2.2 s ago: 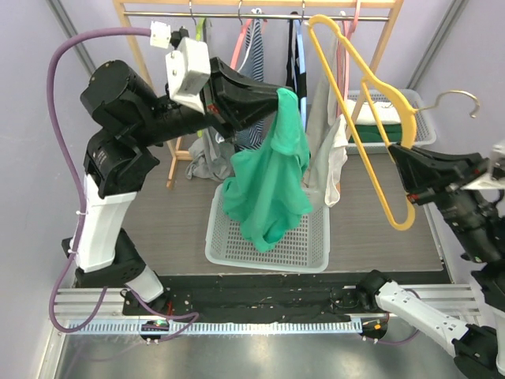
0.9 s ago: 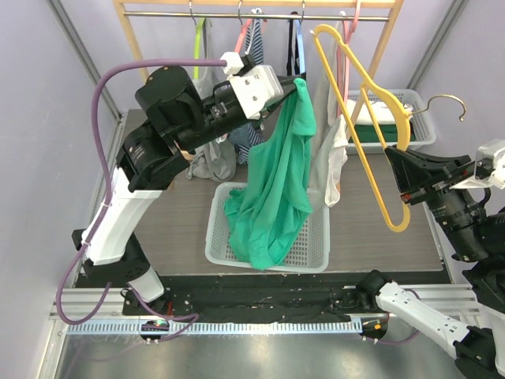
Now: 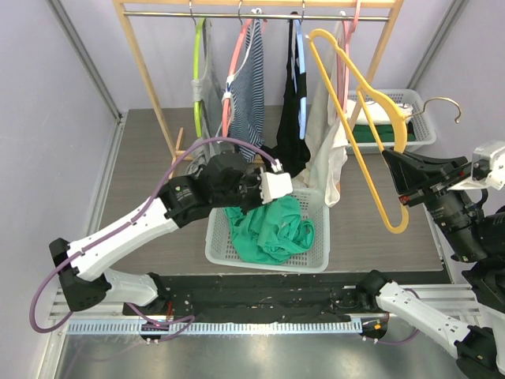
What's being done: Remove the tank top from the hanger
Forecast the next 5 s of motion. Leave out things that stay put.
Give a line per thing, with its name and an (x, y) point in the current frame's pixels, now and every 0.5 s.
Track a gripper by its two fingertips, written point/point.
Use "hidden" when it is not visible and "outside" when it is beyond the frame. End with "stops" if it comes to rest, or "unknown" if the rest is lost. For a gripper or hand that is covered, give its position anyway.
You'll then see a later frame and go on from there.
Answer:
yellow hanger: (368, 125) (310, 152) (279, 185) (274, 201) (276, 205) (266, 185) (208, 129) (128, 94) (139, 98) (158, 92) (147, 87)
robot's left gripper: (271, 193)/(272, 199) (255, 167)/(263, 207) (196, 162)/(208, 210) (225, 186)/(225, 225) (232, 189)/(233, 213) (235, 195)/(235, 197) (154, 167)/(156, 169) (101, 142)/(103, 143) (120, 139)/(122, 140) (151, 125)/(153, 125) (135, 103)/(136, 103)
robot's right gripper: (385, 146)/(386, 146) (328, 149)/(328, 148) (297, 188)/(297, 188) (292, 196)/(292, 195) (296, 201)/(296, 200) (298, 193)/(300, 184) (314, 156)/(332, 131) (340, 129)/(365, 113) (334, 127)/(358, 113) (311, 122)/(334, 111) (311, 118)/(334, 109)

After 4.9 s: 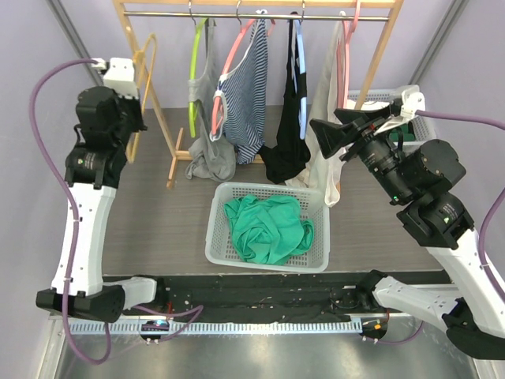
yellow hanger: (141, 91) (160, 79) (166, 61) (163, 63) (160, 62) (153, 68) (154, 70) stops
robot's left gripper: (137, 105)/(139, 105) (150, 96)/(151, 96) (157, 73)/(159, 73) (153, 76)/(155, 76) (151, 77)/(152, 77) (133, 83)/(164, 89) (126, 62)/(159, 69) (187, 72)/(212, 81) (184, 69)/(210, 79) (197, 79)/(203, 82) (191, 71)/(196, 73)
robot's right gripper: (313, 119)/(336, 110) (312, 119)/(334, 110) (317, 124)/(339, 115) (322, 126)/(344, 116) (322, 131)/(343, 122) (322, 133)/(344, 123) (322, 133)/(344, 123) (303, 121)/(328, 115) (325, 94)/(349, 91) (316, 90)/(339, 85) (314, 85)/(334, 79)

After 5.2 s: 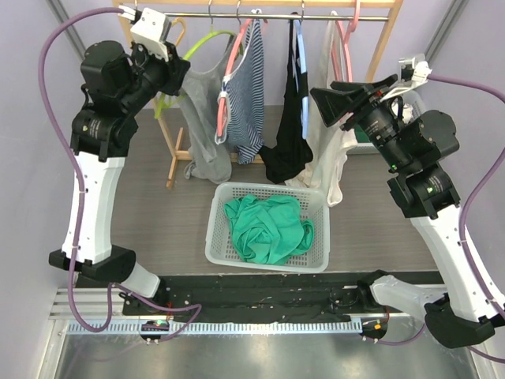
grey tank top: (209, 115) (208, 117) (210, 117) (211, 116) (209, 111) (207, 104) (203, 103) (191, 116) (164, 93) (198, 104) (237, 118)
lime green hanger: (199, 65) (197, 67) (202, 67) (203, 65) (197, 61) (193, 51) (189, 56) (181, 76) (109, 28) (151, 22) (204, 20)
robot's left gripper: (184, 61)/(189, 63) (184, 68)/(189, 70) (187, 86)/(197, 91) (194, 83)/(196, 84) (185, 78)/(188, 79) (173, 62)/(177, 63) (169, 61)/(172, 63) (144, 92)/(148, 94) (50, 49)/(57, 51) (55, 44)/(61, 48) (131, 30)/(135, 34)
robot's right gripper: (315, 89)/(334, 83) (320, 93)/(339, 86) (321, 96)/(340, 90) (321, 96)/(341, 90) (321, 102)/(340, 95) (324, 107)/(342, 101) (324, 113)/(342, 106) (324, 113)/(343, 107) (326, 108)/(345, 101) (325, 109)/(344, 103) (333, 111)/(353, 103)

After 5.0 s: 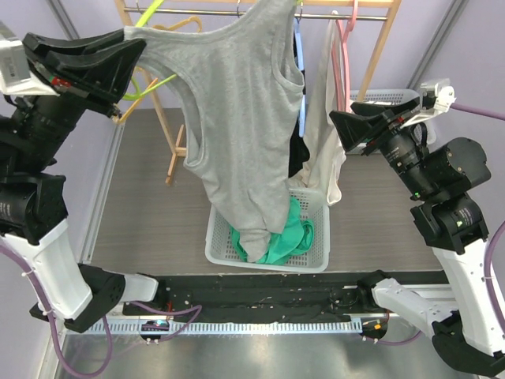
grey tank top: (239, 118) (241, 159) (246, 188) (251, 197) (255, 205) (253, 201) (255, 196) (249, 209) (250, 211) (248, 211) (246, 204)
lime green hanger: (207, 20) (247, 94) (245, 147) (253, 163) (260, 176) (257, 170) (259, 162) (253, 174) (254, 176) (252, 180) (249, 167)
robot's left gripper: (135, 32)/(139, 35) (171, 98)/(174, 102) (196, 137)/(198, 141) (201, 157)/(202, 161) (204, 156)/(205, 161) (200, 133)/(205, 170) (212, 108)/(216, 149) (247, 141)/(247, 175) (240, 156)/(241, 182) (248, 171)/(248, 174) (245, 155)/(246, 158)
robot's right gripper: (334, 111)/(354, 103) (332, 117)/(353, 107) (333, 148)/(352, 128) (305, 170)/(314, 142) (300, 173)/(301, 160) (300, 163)/(300, 160) (301, 155)/(302, 151) (274, 168)/(275, 164) (276, 169)/(277, 165) (272, 169)/(273, 165) (287, 156)/(298, 141)

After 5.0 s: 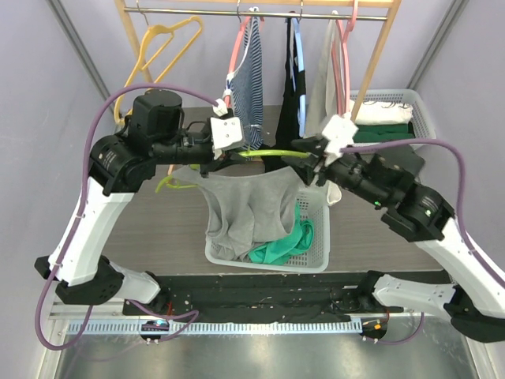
grey tank top: (246, 204) (248, 200) (248, 200) (248, 200) (249, 201) (262, 202) (256, 205) (246, 209) (240, 216) (240, 220) (240, 221)
lime green hanger: (249, 167) (247, 161) (247, 162) (247, 162) (247, 166) (246, 167) (243, 167) (244, 162) (252, 168) (251, 187) (252, 192)
robot's left gripper: (246, 156)/(246, 159) (244, 149)/(245, 153) (244, 150)/(245, 153) (244, 150)/(245, 154) (245, 155)/(245, 158) (244, 156)/(245, 159) (234, 157)/(235, 161) (231, 150)/(232, 154) (248, 153)/(249, 157) (244, 174)/(244, 178) (242, 179)/(241, 183)
robot's right gripper: (283, 156)/(293, 142) (295, 167)/(312, 155) (283, 171)/(298, 164) (289, 173)/(305, 167) (292, 162)/(292, 162) (332, 172)/(332, 172) (333, 174)/(333, 174) (308, 186)/(322, 181) (316, 190)/(329, 164) (284, 186)/(293, 161) (285, 187)/(287, 179)

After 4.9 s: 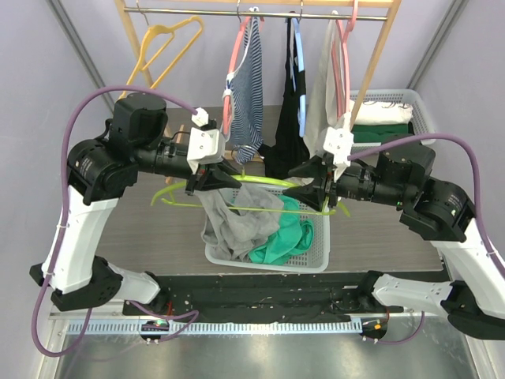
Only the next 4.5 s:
grey tank top: (240, 221) (241, 221) (244, 215) stops
lime green hanger: (250, 193) (257, 188) (272, 176) (281, 169) (281, 170) stops
robot's left gripper: (242, 180)/(242, 184) (243, 154)/(244, 186) (220, 132)/(232, 172) (233, 149)/(234, 151) (234, 145)/(237, 153) (237, 146)/(240, 157) (239, 151)/(239, 151) (232, 141)/(239, 162) (238, 156)/(241, 167) (244, 157)/(244, 158)
robot's right gripper: (285, 189)/(290, 172) (289, 184)/(290, 180) (315, 172)/(317, 169) (310, 169)/(312, 165) (308, 171)/(310, 167) (311, 172)/(313, 169) (311, 173)/(313, 169) (314, 174)/(317, 171) (310, 174)/(313, 171) (308, 175)/(310, 172)

